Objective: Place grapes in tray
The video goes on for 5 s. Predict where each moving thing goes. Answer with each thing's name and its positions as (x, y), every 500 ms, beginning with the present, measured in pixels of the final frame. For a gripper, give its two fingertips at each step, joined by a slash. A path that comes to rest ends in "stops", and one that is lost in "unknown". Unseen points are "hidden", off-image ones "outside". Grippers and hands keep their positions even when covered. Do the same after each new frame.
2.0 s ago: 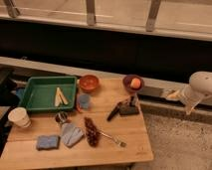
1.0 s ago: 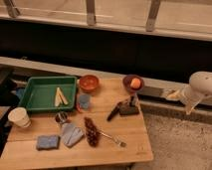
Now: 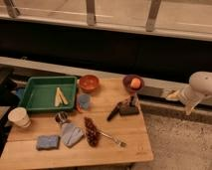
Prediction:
robot's right gripper: (171, 98)/(191, 113) (168, 99)/(190, 111) (147, 98)/(169, 106) (119, 103)/(142, 106) (112, 107)/(135, 109) (110, 107)/(133, 108) (93, 108)/(115, 105) (82, 115)/(103, 111) (82, 116)/(103, 112) (83, 124)/(103, 122) (86, 130)/(102, 129)

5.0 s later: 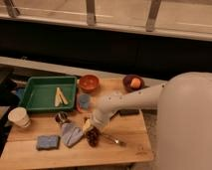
bunch of dark red grapes: (92, 133) (91, 134) (89, 129) (89, 114) (89, 99) (89, 98) (86, 95) (73, 87) (61, 83) (61, 87) (61, 90)
robot's right gripper: (86, 130)/(102, 129) (92, 131)/(95, 131) (91, 126)/(93, 126) (94, 113)/(95, 113) (92, 96)/(94, 96) (91, 94)/(92, 94) (91, 93)/(92, 93) (75, 81)/(77, 81) (59, 78)/(63, 77) (57, 73)/(73, 71) (58, 77)/(76, 76)

